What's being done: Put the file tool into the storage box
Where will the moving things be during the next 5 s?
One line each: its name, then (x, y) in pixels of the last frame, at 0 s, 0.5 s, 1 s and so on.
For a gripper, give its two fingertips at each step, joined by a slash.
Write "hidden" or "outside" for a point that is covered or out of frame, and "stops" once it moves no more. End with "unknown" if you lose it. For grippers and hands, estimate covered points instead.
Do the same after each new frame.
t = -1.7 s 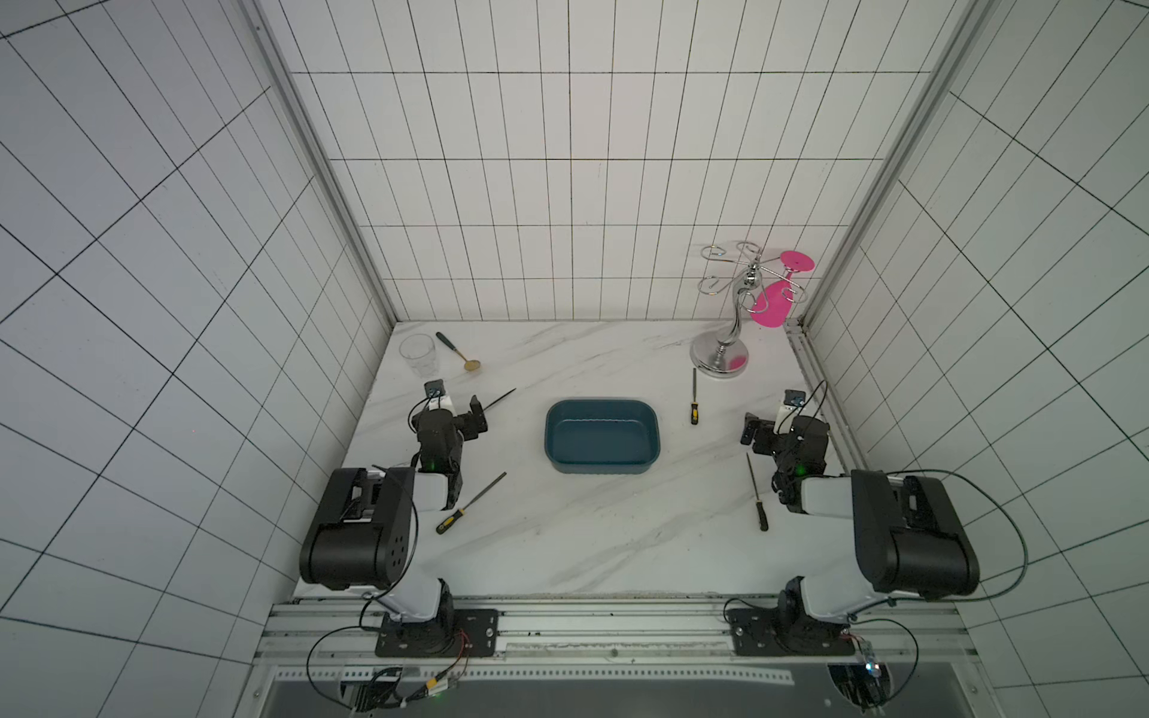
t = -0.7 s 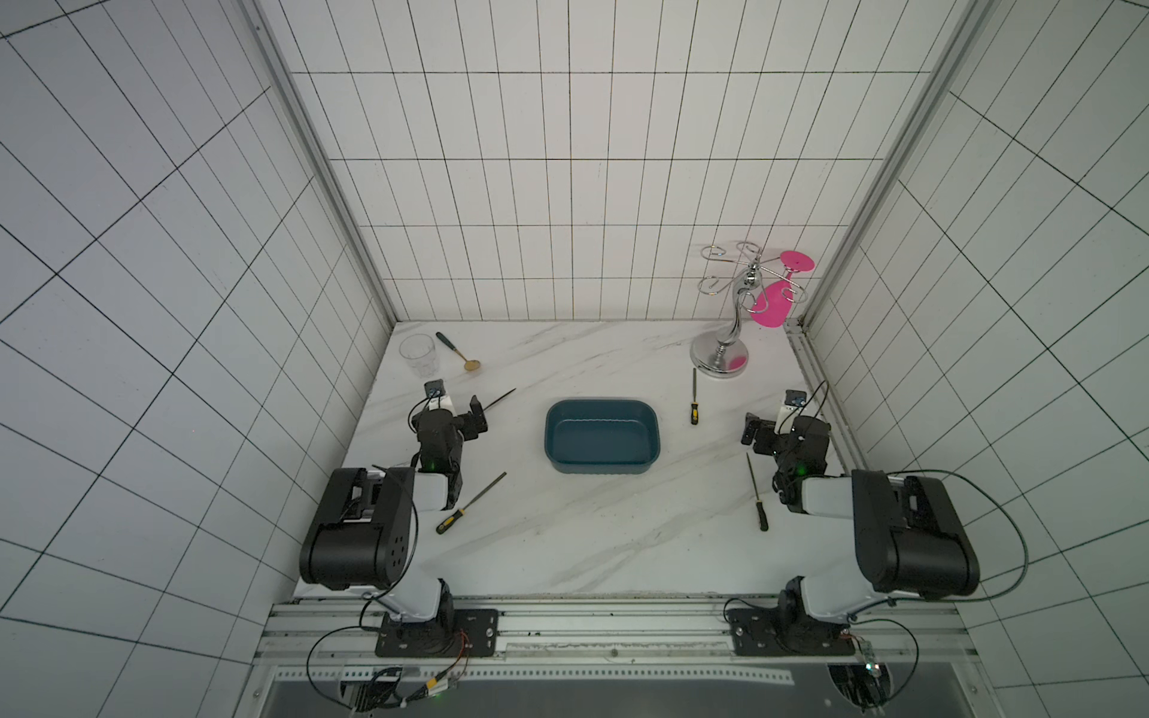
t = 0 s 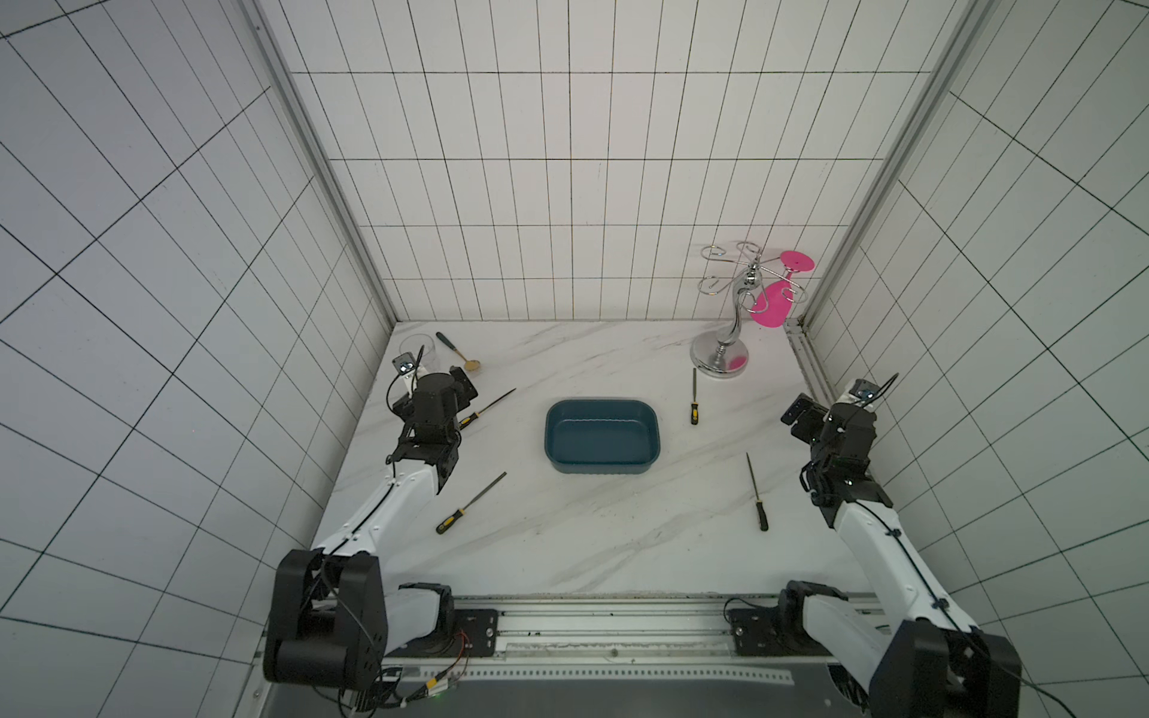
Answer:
file with black and yellow handle: (695, 397) (695, 397) (695, 397) (695, 397) (695, 397) (695, 397) (695, 397) (697, 395) (695, 386) (677, 380) (632, 394)
robot's left gripper: (413, 393)/(454, 370) (459, 410)/(498, 389) (453, 421)/(489, 396) (450, 429)/(483, 402) (454, 427)/(487, 402) (456, 430)/(489, 405) (457, 431)/(490, 406) (459, 430)/(491, 406) (489, 422)/(524, 404) (467, 421)/(506, 402) (441, 440)/(480, 416)
robot's right gripper: (803, 395)/(849, 420) (776, 409)/(814, 427) (729, 407)/(763, 418) (701, 404)/(733, 414) (690, 409)/(718, 415) (689, 413)/(713, 417) (691, 414)/(708, 415) (698, 423)/(704, 423) (705, 416)/(712, 415) (681, 408)/(687, 406) (642, 415)/(647, 411)

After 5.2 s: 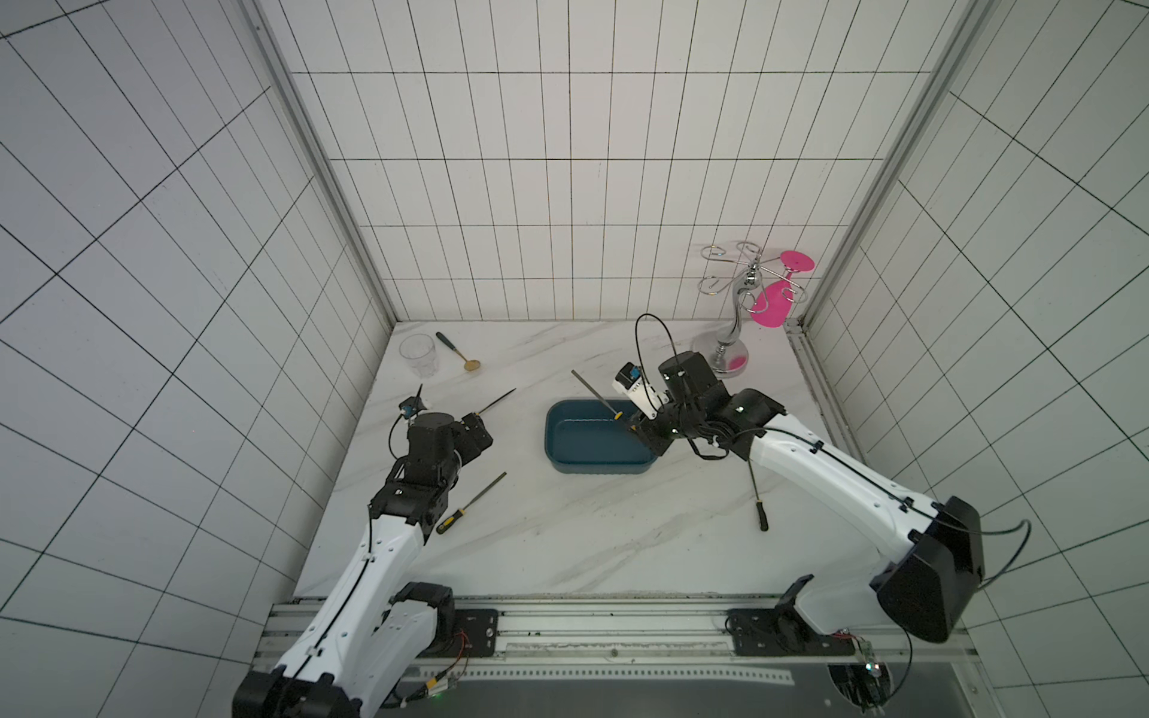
file with black and yellow handle: (609, 404) (603, 426) (601, 434) stops
robot's left gripper: (441, 444)/(478, 419) (439, 451)/(477, 424) (442, 449)/(479, 423) (444, 446)/(479, 420) (460, 441)/(495, 418) (490, 442)/(523, 423) stops
robot's right gripper: (625, 428)/(630, 423) (622, 448)/(626, 442) (624, 449)/(627, 443) (620, 442)/(633, 416) (694, 385)/(740, 369) (746, 448)/(798, 459) (759, 478)/(808, 501) (743, 488)/(788, 510) (732, 494)/(772, 512) (716, 487)/(748, 502) (729, 488)/(760, 503)

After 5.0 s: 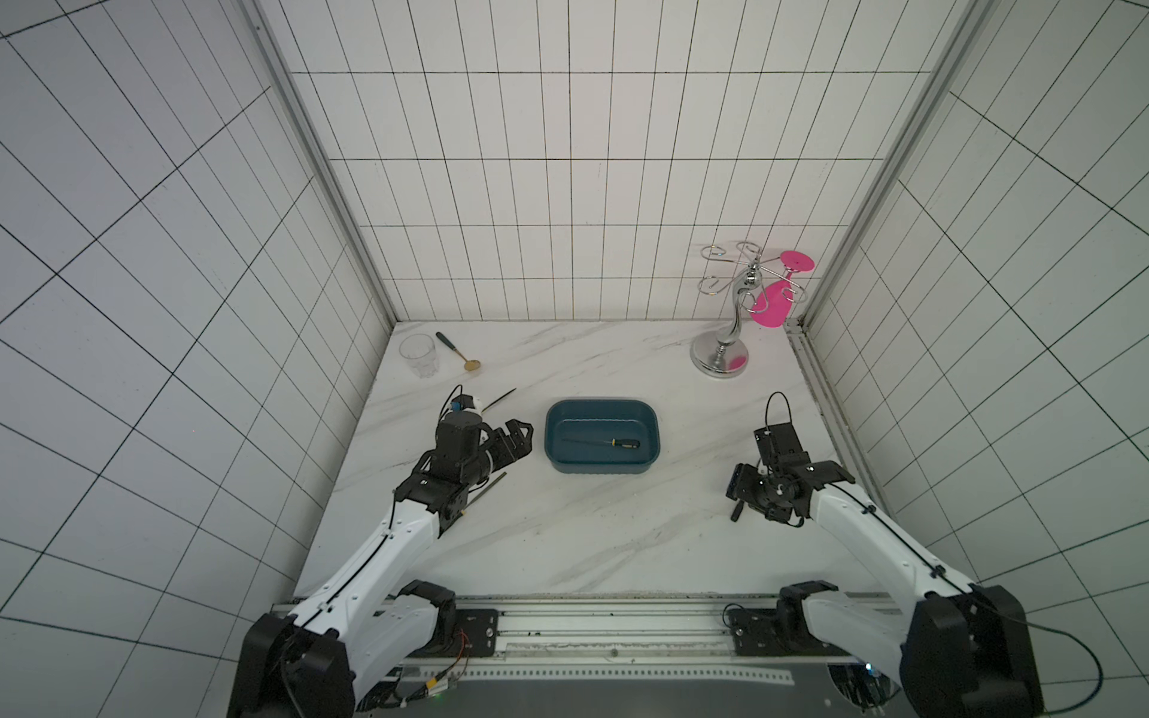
slim file with dark handle: (747, 486) (747, 486) (747, 486) (742, 486) (738, 485) (732, 469) (713, 433) (688, 417) (653, 403) (633, 390) (617, 396)
robot's left gripper: (497, 445)/(531, 428) (498, 446)/(532, 428) (497, 444)/(531, 427) (496, 444)/(531, 427) (492, 443)/(526, 426) (493, 443)/(527, 425) (482, 439)/(511, 416) (481, 443)/(511, 419) (476, 441)/(506, 416) (476, 441)/(507, 417) (475, 408)/(507, 385)
robot's right gripper: (729, 488)/(760, 503) (731, 494)/(758, 508) (726, 499)/(751, 513) (728, 502)/(745, 511) (731, 503)/(737, 507) (725, 497)/(732, 499) (713, 457)/(719, 457) (689, 443)/(694, 441) (661, 426)/(666, 423) (643, 410)/(647, 407) (631, 412)/(635, 408)

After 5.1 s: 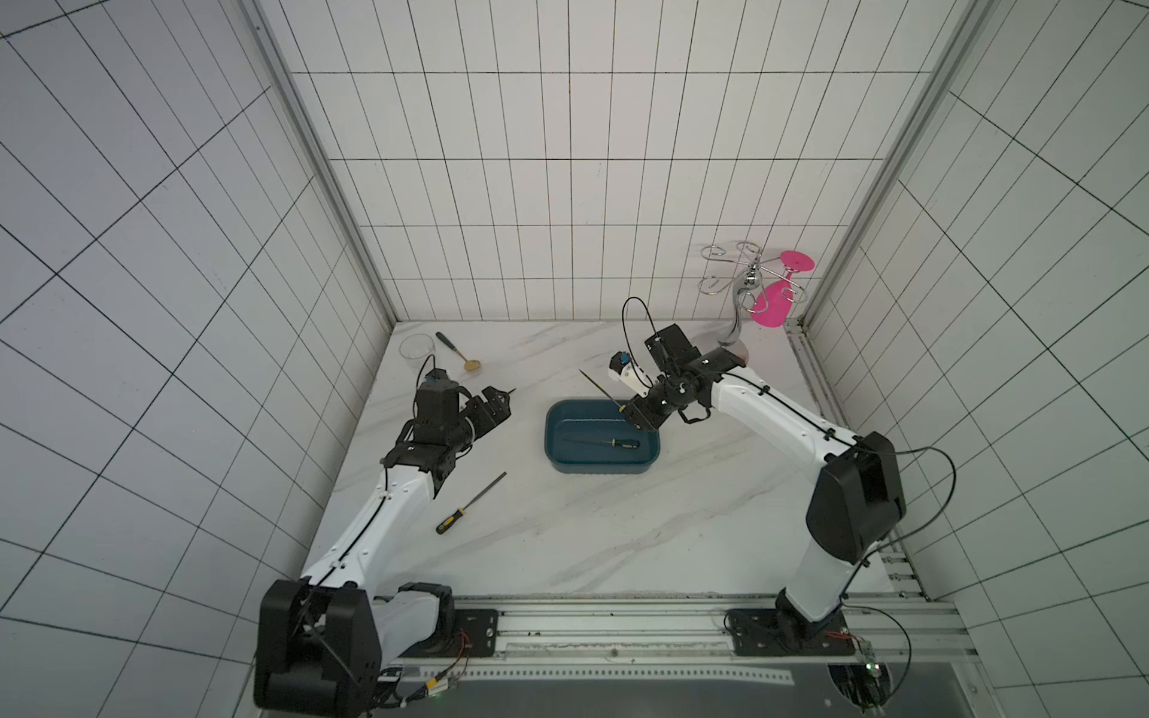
slim file with dark handle: (612, 398) (607, 422) stops
flat file with black and yellow handle: (470, 503) (470, 503) (470, 503) (470, 503) (470, 503) (473, 503) (486, 503) (492, 503) (492, 503) (507, 506) hidden
robot's left gripper: (475, 419)/(507, 396) (443, 438)/(476, 409) (444, 438)/(477, 410) (444, 438)/(476, 409) (440, 455)/(473, 425) (428, 501)/(455, 463) (456, 516)/(480, 477) (463, 500)/(493, 465) (457, 511)/(490, 477) (490, 520)/(526, 492) (506, 519)/(544, 494)
robot's right gripper: (626, 419)/(630, 415) (624, 441)/(628, 436) (627, 442)/(630, 437) (627, 438)/(629, 432) (621, 424)/(643, 390) (650, 444)/(686, 418) (648, 468)/(682, 446) stops

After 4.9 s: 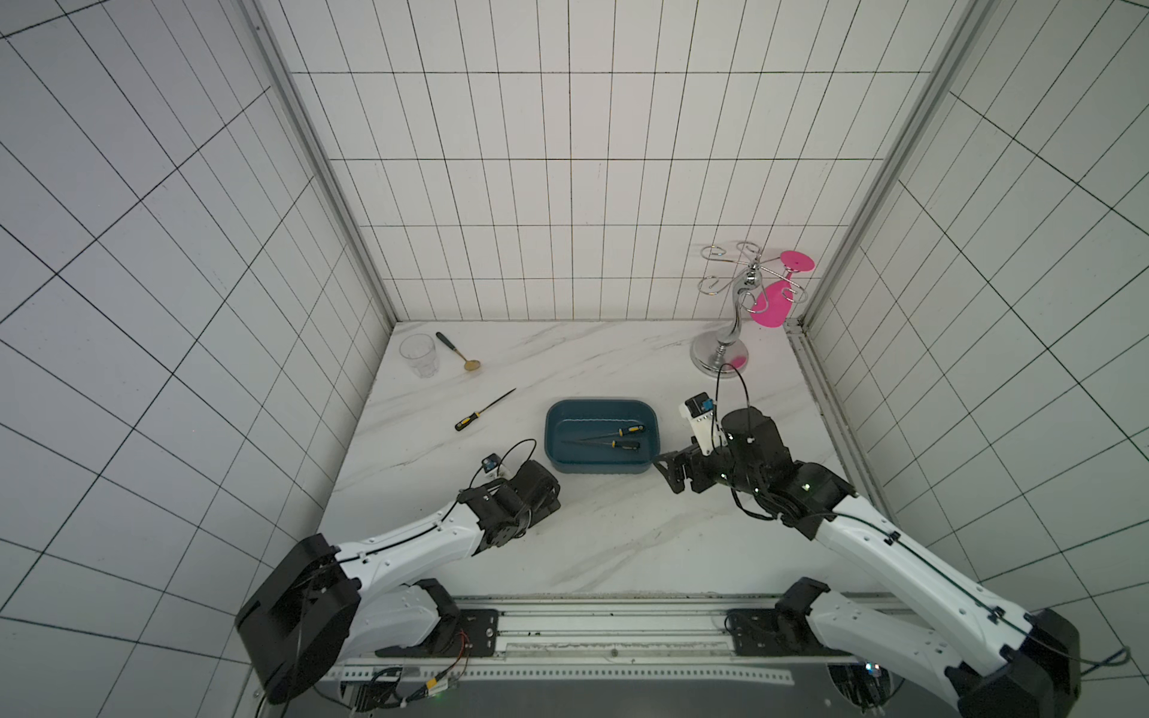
flat file with black and yellow handle: hidden (490, 530) (490, 530) (531, 523) (548, 521) (548, 521) (548, 521) (548, 521) (555, 513) (553, 490) (602, 446)
robot's left gripper: (510, 520)/(548, 495) (459, 520)/(495, 487) (473, 530)/(509, 500) (540, 512)/(581, 494) (462, 500)/(500, 470) (418, 496)/(451, 459) (412, 500)/(442, 461) (415, 499)/(444, 460) (417, 499)/(446, 460) (417, 501)/(446, 462) (426, 492)/(452, 453)
robot's right gripper: (653, 460)/(690, 441) (612, 490)/(642, 466) (604, 475)/(634, 447) (632, 472)/(667, 443) (612, 491)/(644, 467) (553, 497)/(580, 479) (534, 493)/(556, 479) (532, 496)/(552, 484) (538, 494)/(544, 490) (531, 462)/(538, 458) (613, 410)/(619, 412)

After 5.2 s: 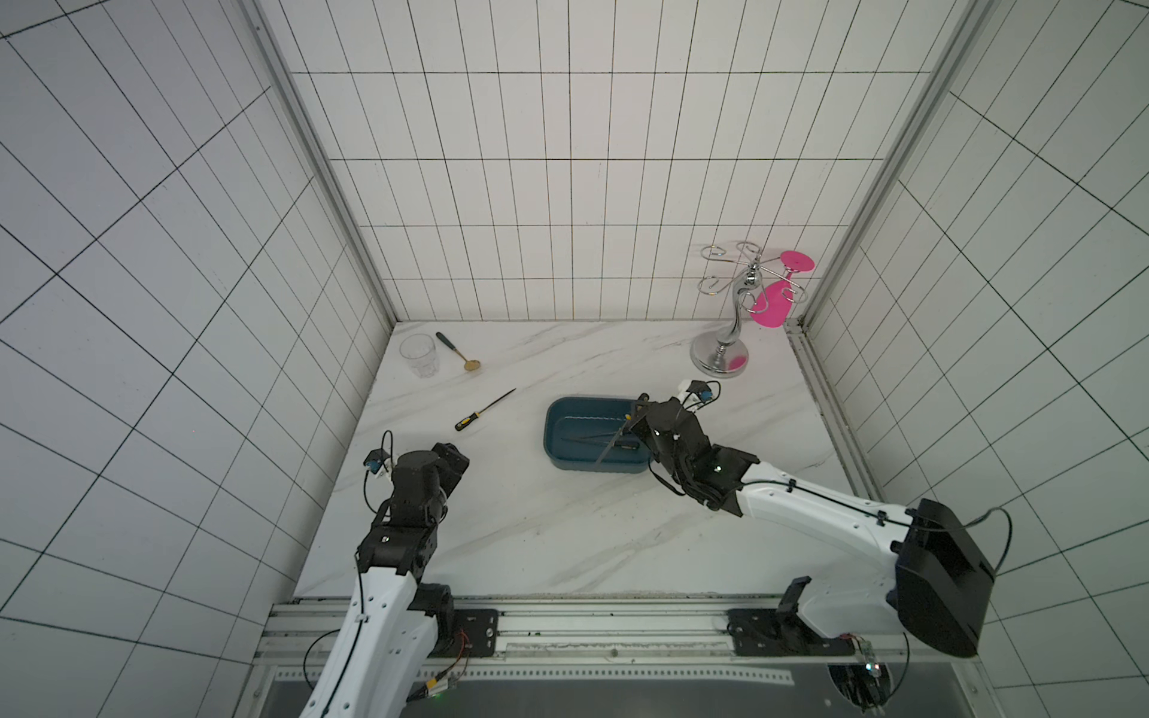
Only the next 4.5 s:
flat file with black and yellow handle: (621, 429) (609, 427) (600, 431) stops
robot's left gripper: (427, 485)/(452, 446) (428, 474)/(455, 437) (422, 469)/(452, 433) (425, 457)/(456, 422) (441, 427)/(476, 398) (446, 408)/(478, 383) (451, 413)/(485, 392) (466, 443)/(504, 427) (463, 387)/(499, 368) (467, 407)/(501, 389)
robot's right gripper: (636, 403)/(640, 407) (644, 413)/(645, 420) (620, 392)/(623, 425) (611, 368)/(626, 404) (677, 363)/(717, 379) (703, 448)/(751, 448) (706, 470)/(752, 464) (715, 478)/(760, 468) stops

